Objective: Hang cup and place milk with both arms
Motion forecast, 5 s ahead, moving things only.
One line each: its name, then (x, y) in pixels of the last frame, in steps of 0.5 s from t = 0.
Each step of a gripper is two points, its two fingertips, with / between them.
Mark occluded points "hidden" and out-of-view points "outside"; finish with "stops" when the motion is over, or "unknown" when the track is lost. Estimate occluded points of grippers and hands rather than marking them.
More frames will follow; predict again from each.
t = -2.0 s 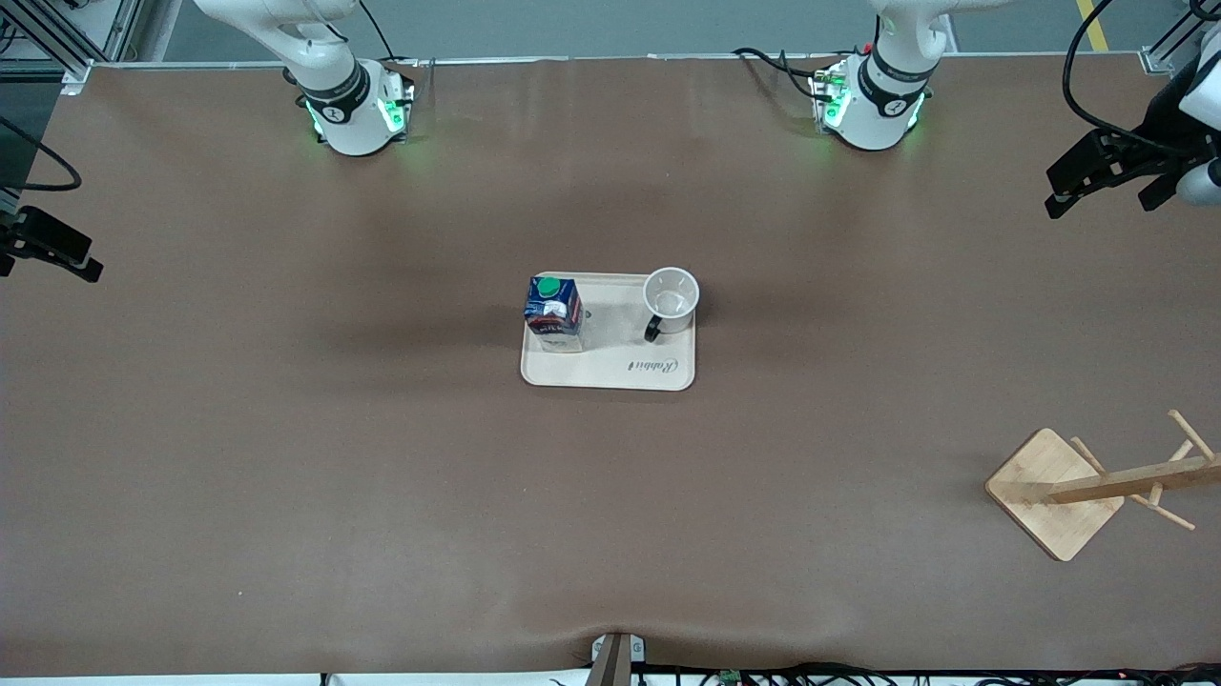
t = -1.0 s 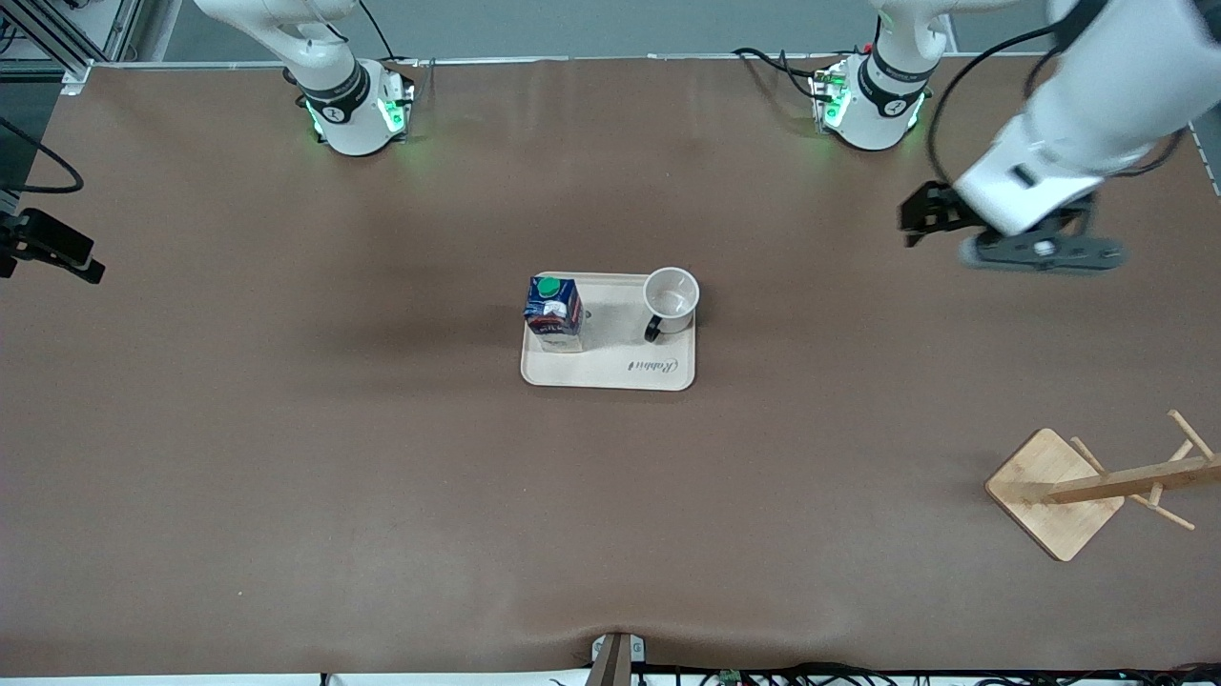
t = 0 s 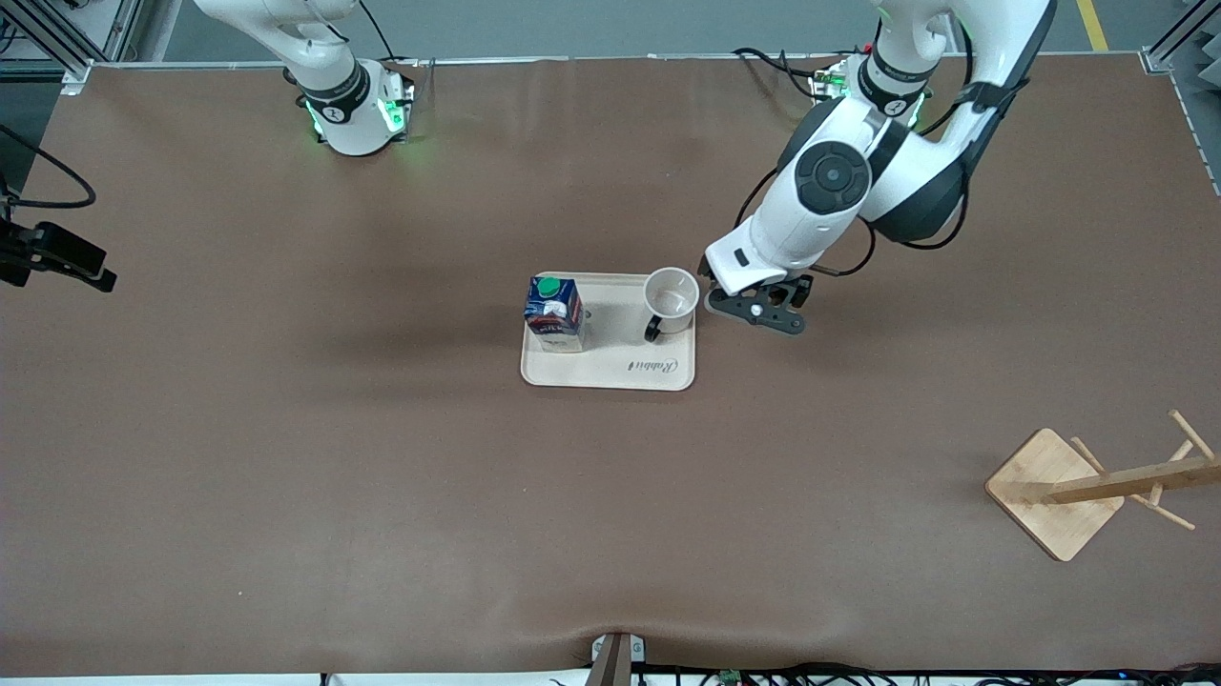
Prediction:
white smiley mug: (670, 301) (670, 301) (670, 301) (671, 312) (685, 331) (816, 349) (964, 364) (1032, 363) (1100, 362) (1141, 374) (1162, 380)
robot's left gripper: (716, 281)/(771, 300) (682, 284)/(730, 301) (680, 299)/(707, 310) (680, 322)/(684, 324) (690, 340)/(692, 341) (806, 357)/(810, 358) (1029, 380)/(1033, 381) (1131, 381)/(1135, 383) (1156, 380)/(1160, 382) (1183, 400)/(1188, 403) (1202, 407)/(1207, 410)
robot's right gripper: (29, 279)/(109, 284) (49, 295)/(127, 300) (66, 304)/(141, 308) (121, 323)/(190, 325) (148, 300)/(215, 301) (212, 298)/(276, 295) (311, 297)/(376, 295) (401, 308)/(461, 311) (487, 287)/(544, 290) (516, 292)/(571, 298) (529, 299)/(567, 305)

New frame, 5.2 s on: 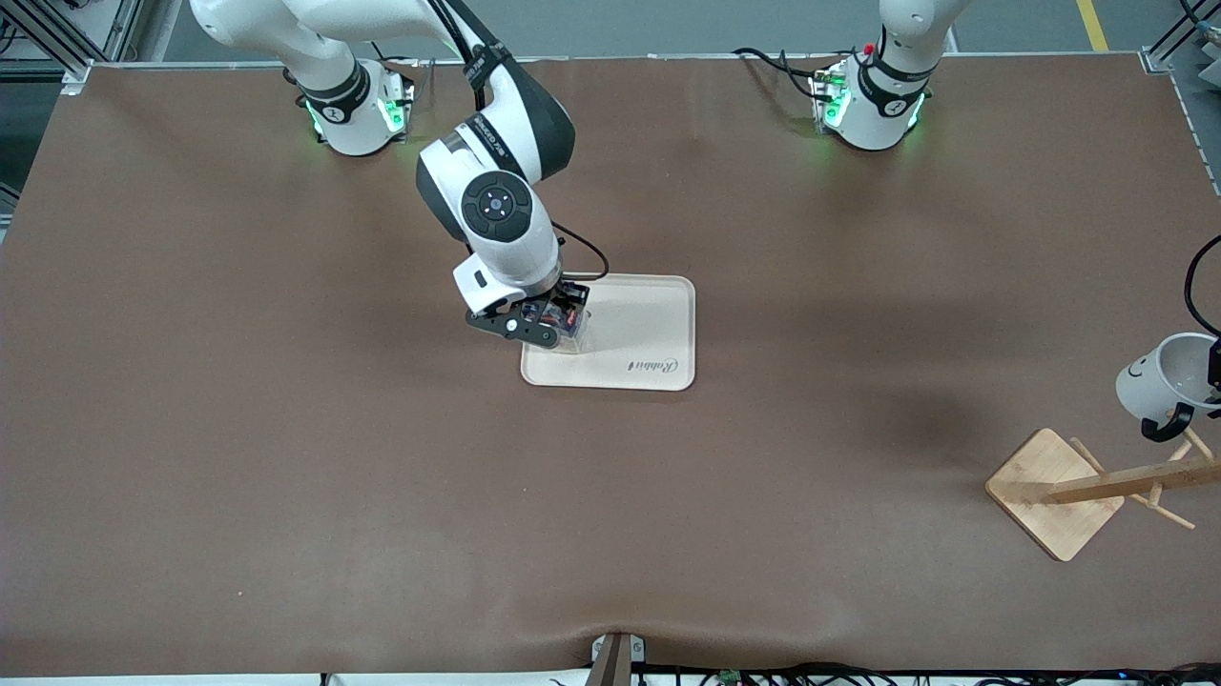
white smiley mug: (1168, 381) (1172, 398) (1154, 428) (1139, 453) (1139, 449) (1144, 437) (1150, 430) (1143, 439) stops
blue milk carton: (555, 314) (485, 325) (363, 342) (261, 357) (255, 358) (250, 356) (241, 353) stops
robot's left gripper: (1209, 408)/(1214, 411) (1219, 423)/outside (1171, 423)/(1218, 451) (1151, 409)/outside (1133, 373)/(1219, 395) (1078, 352)/(1167, 370) (1075, 269)/(1169, 282) (1081, 225)/(1176, 232) (1091, 211)/(1186, 214) stops
robot's right gripper: (531, 298)/(565, 307) (462, 298)/(493, 315) (325, 335)/(358, 347) (203, 354)/(236, 360) (209, 349)/(237, 356) (203, 347)/(232, 353) (195, 342)/(225, 348) (197, 342)/(226, 348) (182, 341)/(231, 348) (160, 335)/(218, 339) (118, 332)/(188, 330)

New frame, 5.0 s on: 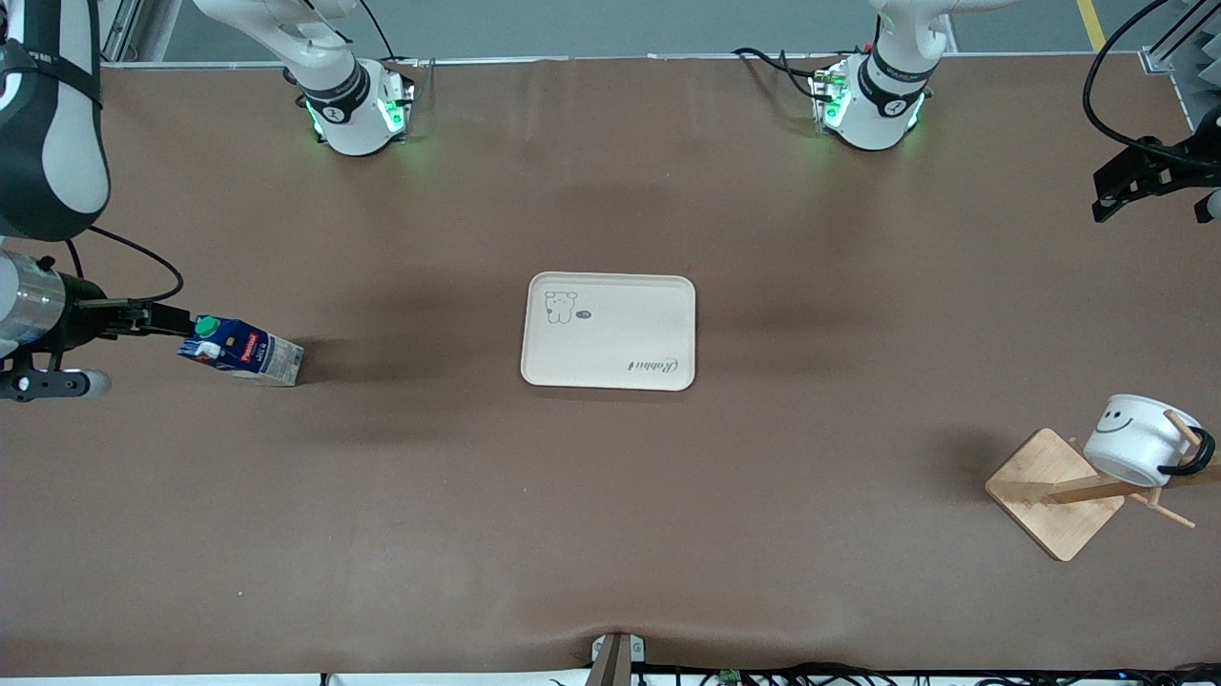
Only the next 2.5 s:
robot's left gripper: (1099, 215)/(1193, 216) (1090, 215)/(1181, 217) (1077, 219)/(1165, 223) (1085, 219)/(1173, 223) (1108, 220)/(1198, 221) (1125, 220)/(1214, 219)
robot's right gripper: (117, 331)/(187, 330) (93, 332)/(166, 335) (59, 312)/(138, 315) outside/(79, 276) (5, 240)/(89, 243) (6, 235)/(86, 244)

